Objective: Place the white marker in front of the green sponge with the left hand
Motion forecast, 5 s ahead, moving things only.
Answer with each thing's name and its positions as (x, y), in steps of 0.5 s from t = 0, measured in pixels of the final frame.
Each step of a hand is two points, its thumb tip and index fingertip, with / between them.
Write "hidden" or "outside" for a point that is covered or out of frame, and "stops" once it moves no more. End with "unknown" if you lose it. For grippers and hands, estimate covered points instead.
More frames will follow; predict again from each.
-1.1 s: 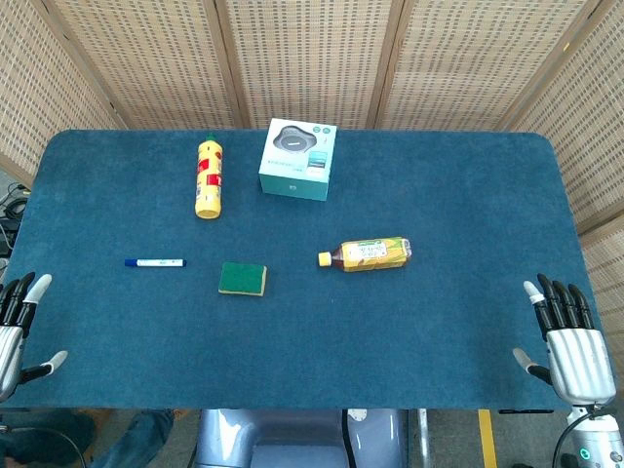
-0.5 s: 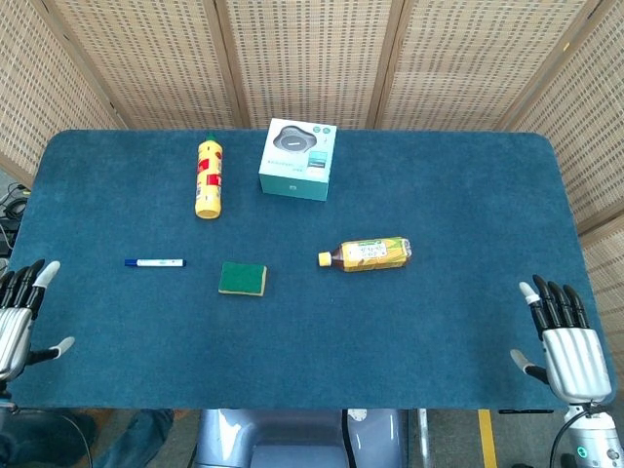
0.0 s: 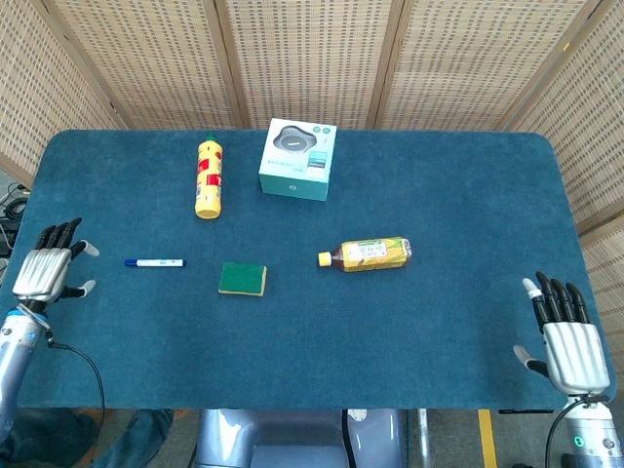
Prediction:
white marker with blue cap: (155, 262) (155, 262) (155, 262) (155, 262) (158, 264) (173, 277) (202, 297) (227, 300) (231, 301) stops
left robot hand: (94, 282)/(97, 254) (117, 267)/(120, 252) (129, 267)/(132, 255) (134, 267)/(136, 259) (138, 268)/(140, 260) (152, 279)/(155, 271) (180, 298)/(183, 290) (206, 303)/(208, 294) (211, 304)/(214, 291) (213, 307)/(217, 289) (177, 306)/(184, 272)
right robot hand: (516, 347)/(525, 280) (517, 345)/(527, 279) (518, 345)/(528, 278) (519, 344)/(530, 277) stops

